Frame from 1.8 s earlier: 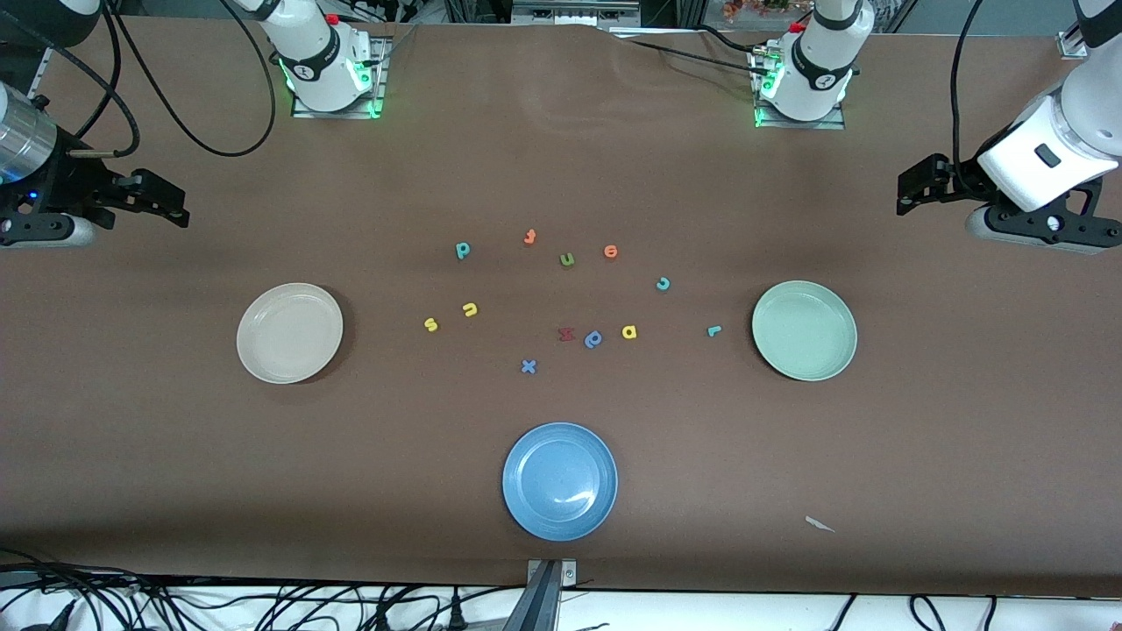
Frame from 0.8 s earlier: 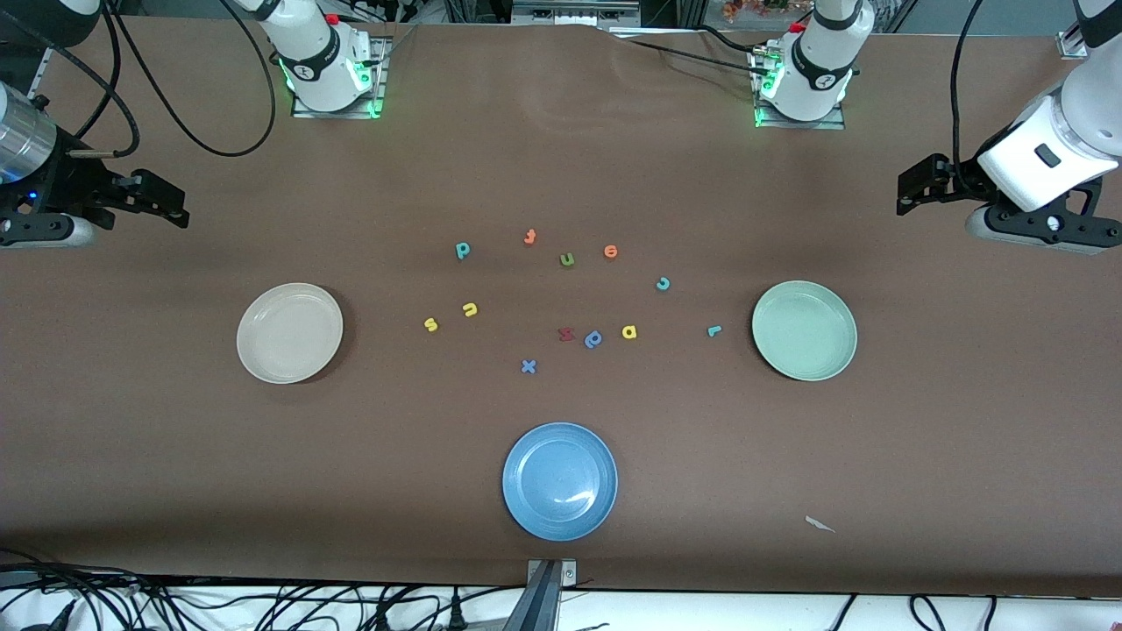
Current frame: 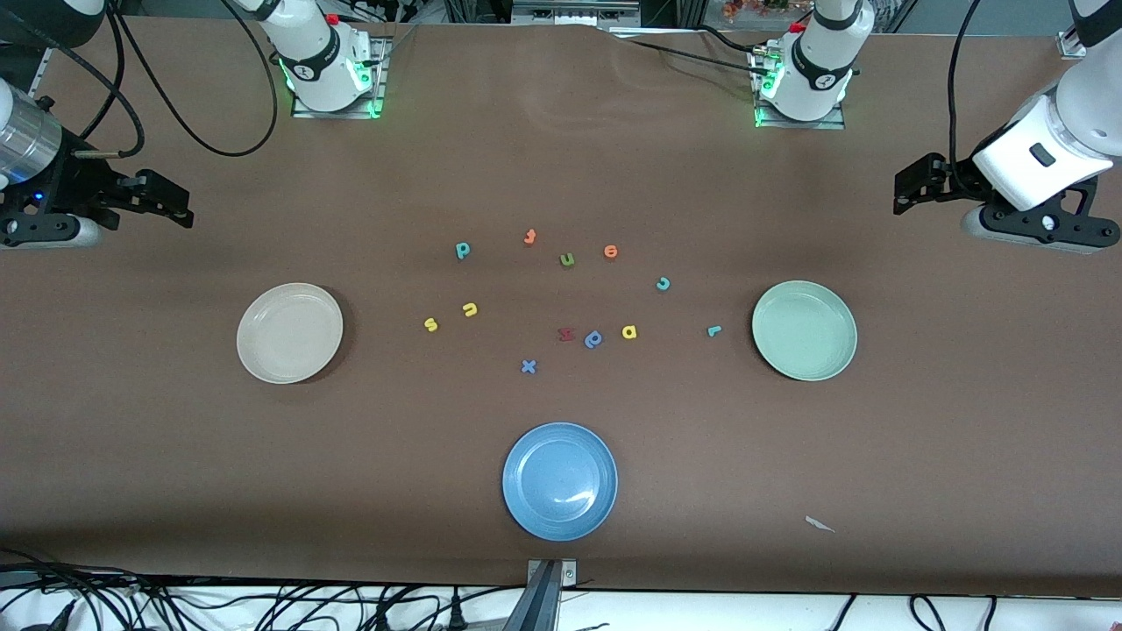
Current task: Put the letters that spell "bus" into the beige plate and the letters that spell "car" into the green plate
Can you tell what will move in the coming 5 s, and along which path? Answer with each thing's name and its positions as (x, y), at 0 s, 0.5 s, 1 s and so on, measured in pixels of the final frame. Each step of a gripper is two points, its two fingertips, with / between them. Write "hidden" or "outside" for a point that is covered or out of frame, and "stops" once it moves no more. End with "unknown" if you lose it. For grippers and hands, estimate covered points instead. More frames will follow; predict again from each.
teal letter c: (663, 282) (663, 282) (663, 282) hidden hidden hidden hidden hidden hidden hidden (784, 333)
robot's left gripper: (898, 207)/(968, 218) (839, 237)/(903, 252) (712, 295)/(765, 311) (654, 298)/(700, 313) (651, 279)/(691, 293) (650, 273)/(676, 283) (657, 276)/(670, 281) (669, 280)/(680, 284) (772, 320)/(783, 324) (767, 322)/(797, 333) (704, 303)/(742, 328)
robot's right gripper: (121, 224)/(189, 222) (189, 237)/(252, 237) (294, 269)/(349, 269) (380, 305)/(428, 300) (405, 321)/(449, 307) (407, 329)/(446, 305) (409, 330)/(441, 310) (416, 330)/(439, 315) (420, 333)/(440, 320) (425, 332)/(435, 325) (419, 334)/(428, 328)

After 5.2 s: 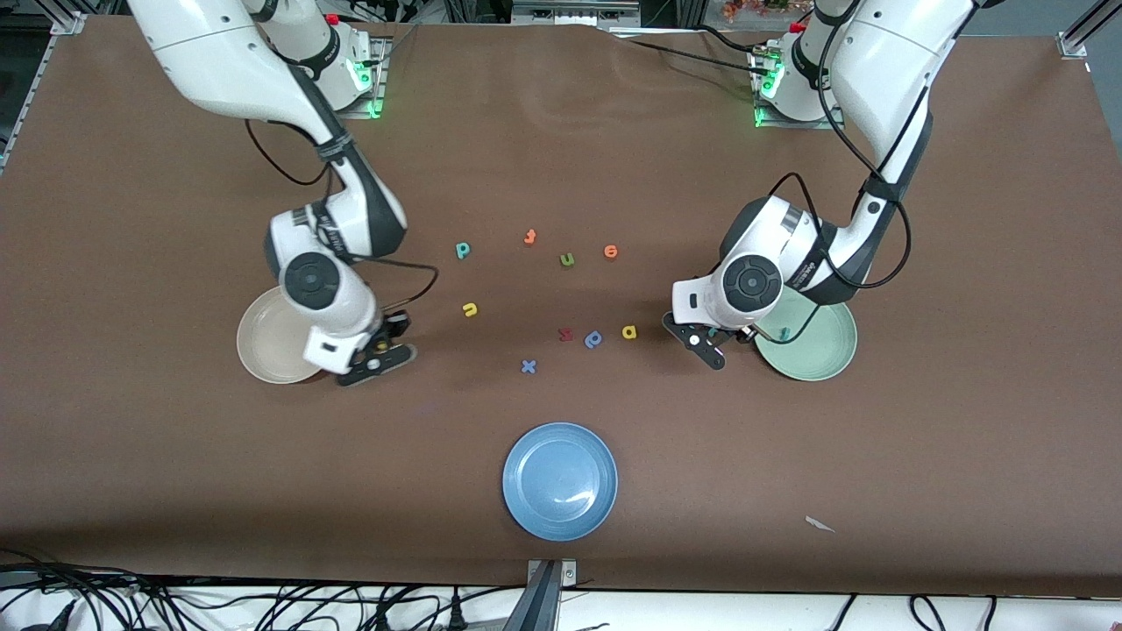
robot's left gripper: (700, 302)/(729, 328) (712, 320)/(730, 339) (710, 319)/(727, 337) (715, 327)/(718, 330) (752, 334)/(756, 338) (806, 335)/(819, 346) (732, 317)/(773, 344) (647, 312)/(692, 328) (619, 326)/(651, 333) (613, 330)/(640, 336) (618, 326)/(638, 330)
robot's right gripper: (378, 346)/(388, 342) (298, 345)/(310, 343) (271, 335)/(285, 333) (280, 333)/(324, 331) (361, 320)/(405, 326) (421, 311)/(461, 326) (443, 305)/(480, 325) (454, 297)/(486, 323) (459, 303)/(481, 322) stops

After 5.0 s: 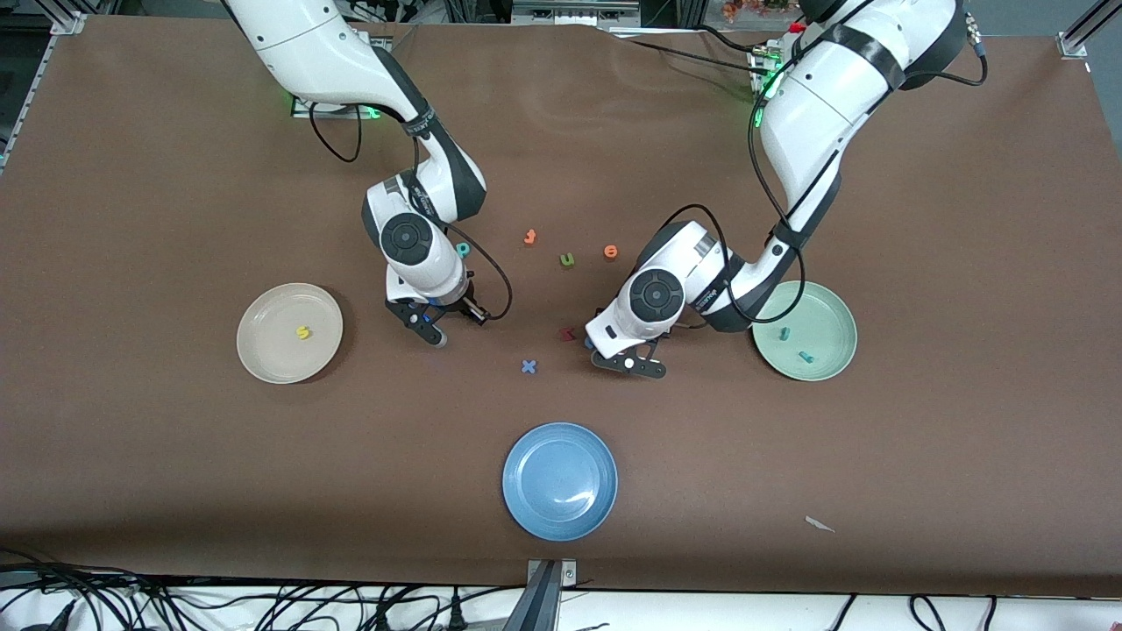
robot's left gripper: (617, 326)/(638, 330) (624, 325)/(638, 328) (693, 324)/(708, 327) (773, 324)/(788, 328) (771, 320)/(807, 331) (774, 326)/(824, 342) (801, 277)/(860, 292) (846, 238)/(913, 248) (872, 199)/(942, 207) stops
robot's right gripper: (464, 309)/(474, 317) (447, 310)/(460, 316) (372, 313)/(387, 314) (304, 312)/(319, 310) (296, 302)/(334, 298) (367, 284)/(411, 287) (424, 266)/(466, 269) (444, 246)/(485, 247) (443, 248)/(479, 246) stops

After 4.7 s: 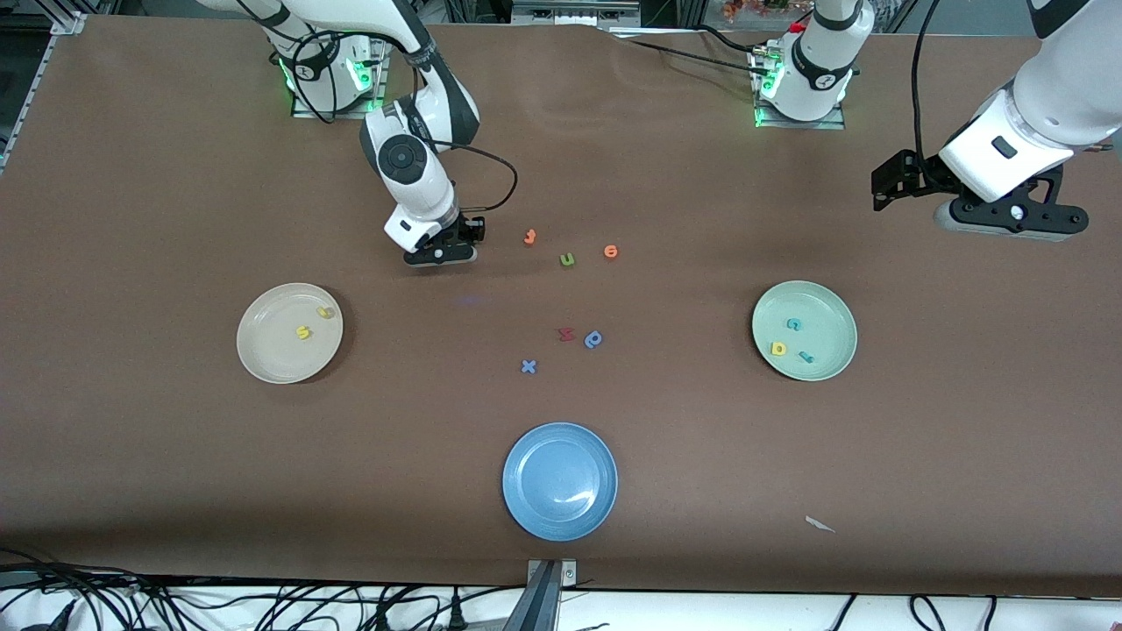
robot's left gripper: (878, 204)/(948, 211) (879, 203)/(948, 211) (879, 203)/(948, 211) (878, 204)/(948, 211) (875, 204)/(944, 211) (876, 204)/(946, 212) (881, 206)/(950, 213) (886, 207)/(955, 213) (904, 208)/(974, 217) (927, 209)/(996, 221) (938, 210)/(1006, 221)
robot's right gripper: (445, 247)/(470, 245) (449, 247)/(470, 245) (452, 250)/(470, 248) (456, 250)/(468, 249) (456, 250)/(469, 249) (369, 282)/(383, 280) (289, 303)/(303, 298) (273, 323)/(306, 313) (301, 313)/(351, 308) (327, 307)/(378, 305) (291, 283)/(348, 283)

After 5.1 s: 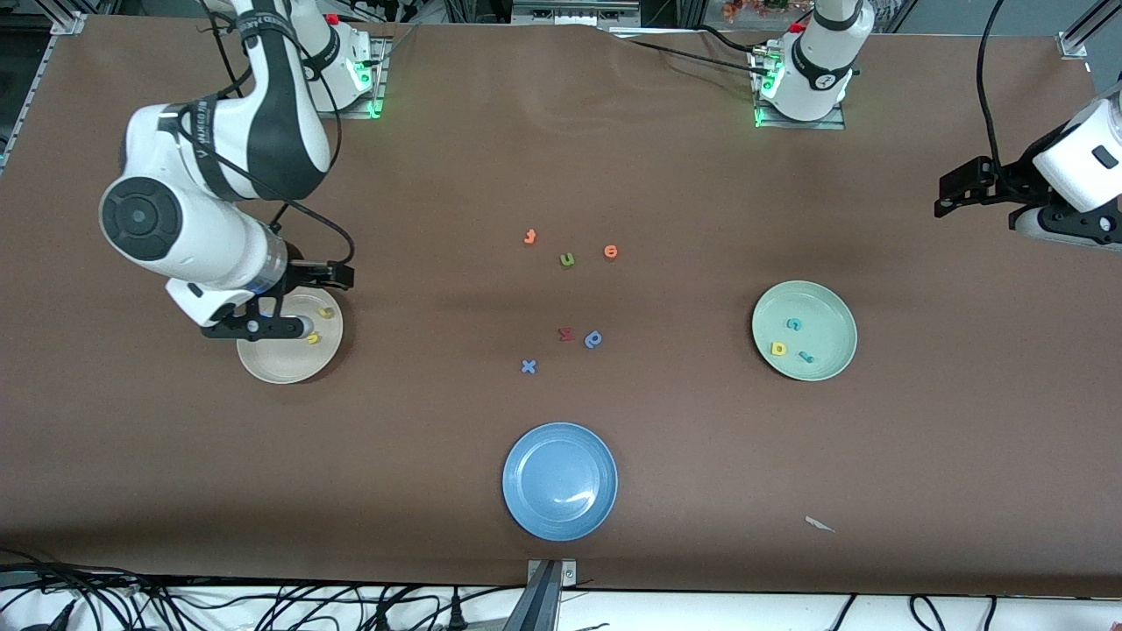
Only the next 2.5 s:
robot's right gripper: (283, 283)/(341, 284) (210, 273)/(271, 272) (164, 230)/(230, 228) (133, 210)/(202, 209) (123, 211)/(192, 211) (124, 213)/(193, 212)

